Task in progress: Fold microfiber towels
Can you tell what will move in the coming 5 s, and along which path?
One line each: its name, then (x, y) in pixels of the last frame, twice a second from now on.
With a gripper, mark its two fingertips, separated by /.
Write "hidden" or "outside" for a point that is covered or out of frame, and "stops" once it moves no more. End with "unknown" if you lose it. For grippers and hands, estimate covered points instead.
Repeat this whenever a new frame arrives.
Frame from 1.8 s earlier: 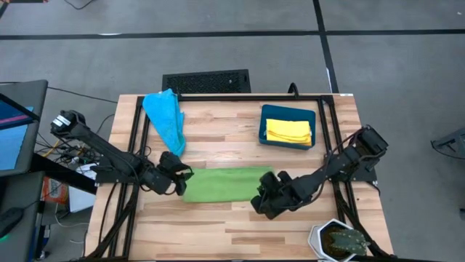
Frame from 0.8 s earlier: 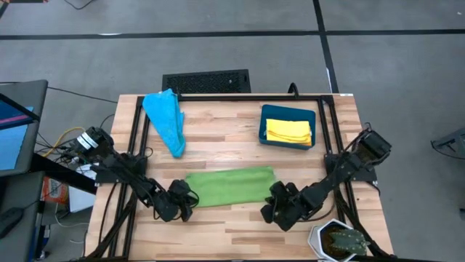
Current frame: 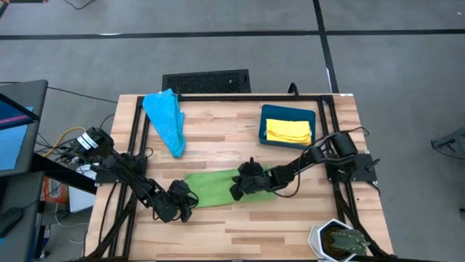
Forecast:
green microfiber towel: (230, 186) (230, 186) (228, 188) (225, 190) (221, 190) (217, 191) stops
robot's left gripper: (196, 202)/(196, 202) (196, 202)/(196, 202) (194, 205)/(194, 205) (189, 205)/(189, 205) (177, 197)/(177, 197) (179, 201)/(180, 205) (181, 194)/(184, 201) (184, 190)/(187, 197) (185, 190)/(188, 196) (185, 190)/(188, 196) (176, 194)/(176, 196)
robot's right gripper: (233, 178)/(233, 178) (241, 178)/(241, 178) (267, 192)/(267, 192) (257, 201)/(257, 201) (248, 191)/(248, 191) (251, 179)/(252, 178) (259, 178)/(259, 177) (255, 189)/(255, 188) (258, 203)/(258, 202) (250, 205)/(250, 205) (251, 205)/(251, 204)

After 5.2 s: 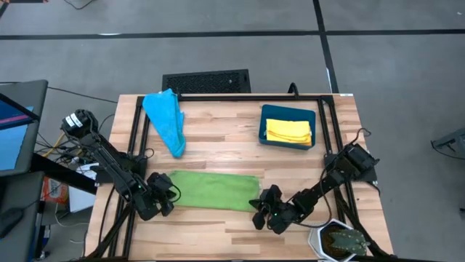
robot's left gripper: (176, 195)/(176, 195) (174, 199)/(174, 199) (174, 200)/(174, 200) (181, 200)/(181, 200) (201, 191)/(201, 191) (217, 189)/(217, 190) (223, 189)/(223, 197) (217, 181)/(217, 189) (205, 177)/(205, 185) (200, 180)/(202, 187) (201, 178)/(203, 185)
robot's right gripper: (249, 203)/(250, 202) (247, 207)/(247, 206) (257, 201)/(258, 200) (257, 206)/(257, 206) (258, 207)/(259, 205) (270, 197)/(272, 196) (270, 201)/(276, 198) (271, 204)/(280, 201) (273, 198)/(283, 196) (259, 201)/(268, 200) (257, 203)/(266, 202)

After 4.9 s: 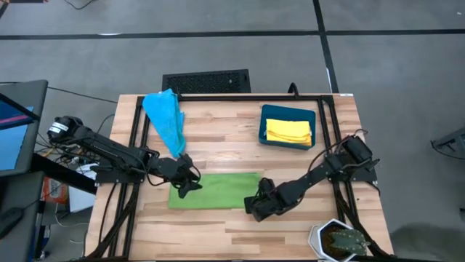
green microfiber towel: (216, 191) (216, 191) (215, 191) (211, 191) (208, 191) stops
robot's left gripper: (201, 180)/(202, 187) (202, 178)/(204, 185) (198, 180)/(200, 187) (196, 184)/(199, 191) (196, 184)/(199, 191) (197, 183)/(200, 190) (198, 182)/(201, 188) (216, 181)/(218, 188) (226, 191)/(228, 195) stops
robot's right gripper: (256, 204)/(265, 202) (263, 202)/(264, 201) (263, 197)/(264, 197) (252, 195)/(252, 195) (232, 201)/(233, 201) (225, 202)/(227, 200) (222, 198)/(230, 191) (232, 205)/(239, 199) (238, 210)/(244, 205) (238, 204)/(241, 201) (238, 206)/(240, 205)

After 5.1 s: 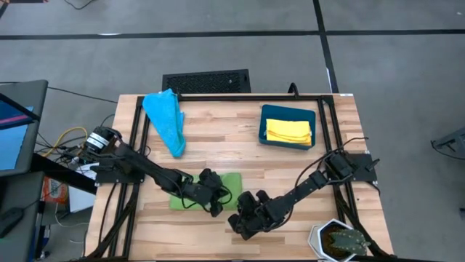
robot's left gripper: (228, 194)/(228, 194) (227, 200)/(227, 200) (228, 203)/(228, 203) (229, 208)/(229, 208) (227, 207)/(227, 207) (226, 207)/(226, 207) (227, 206)/(227, 206) (226, 206)/(226, 206) (224, 209)/(224, 209) stops
robot's right gripper: (238, 206)/(239, 205) (240, 209)/(241, 208) (235, 211)/(236, 208) (237, 219)/(241, 213) (234, 215)/(236, 213) (238, 218)/(238, 217) (235, 211)/(236, 211) (234, 215)/(234, 214) (234, 215)/(234, 214) (235, 214)/(236, 213) (250, 197)/(251, 195)

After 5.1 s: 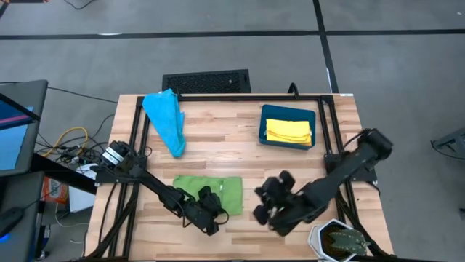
green microfiber towel: (206, 194) (206, 194) (206, 194) (206, 194) (206, 194) (206, 194) (206, 194) (210, 196) (222, 201) (227, 202) (227, 202)
robot's left gripper: (224, 211)/(224, 211) (228, 204)/(228, 208) (230, 200)/(231, 209) (223, 182)/(225, 189) (226, 180)/(227, 184) (229, 181)/(230, 185) (211, 189)/(211, 192) (199, 196)/(199, 197) (216, 205)/(216, 205) stops
robot's right gripper: (254, 191)/(256, 188) (271, 169)/(278, 161) (269, 166)/(280, 160) (251, 185)/(261, 182) (241, 194)/(251, 193) (238, 197)/(248, 195) (240, 200)/(250, 198) (245, 208)/(255, 205) (251, 211)/(261, 208) (258, 216)/(268, 213) (255, 215)/(262, 214)

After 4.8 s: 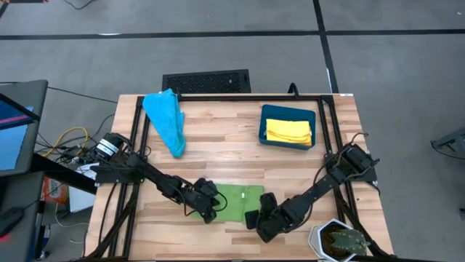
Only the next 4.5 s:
robot's left gripper: (219, 203)/(219, 203) (213, 201)/(213, 201) (228, 199)/(228, 199) (249, 216)/(249, 216) (246, 218)/(246, 218) (246, 222)/(246, 222) (247, 223)/(247, 223) (246, 214)/(246, 214) (243, 214)/(243, 214) (228, 205)/(228, 205)
robot's right gripper: (253, 216)/(262, 214) (256, 215)/(260, 214) (251, 215)/(261, 212) (264, 216)/(275, 212) (262, 216)/(273, 212) (257, 218)/(268, 215) (261, 217)/(263, 217) (260, 214)/(261, 214) stops

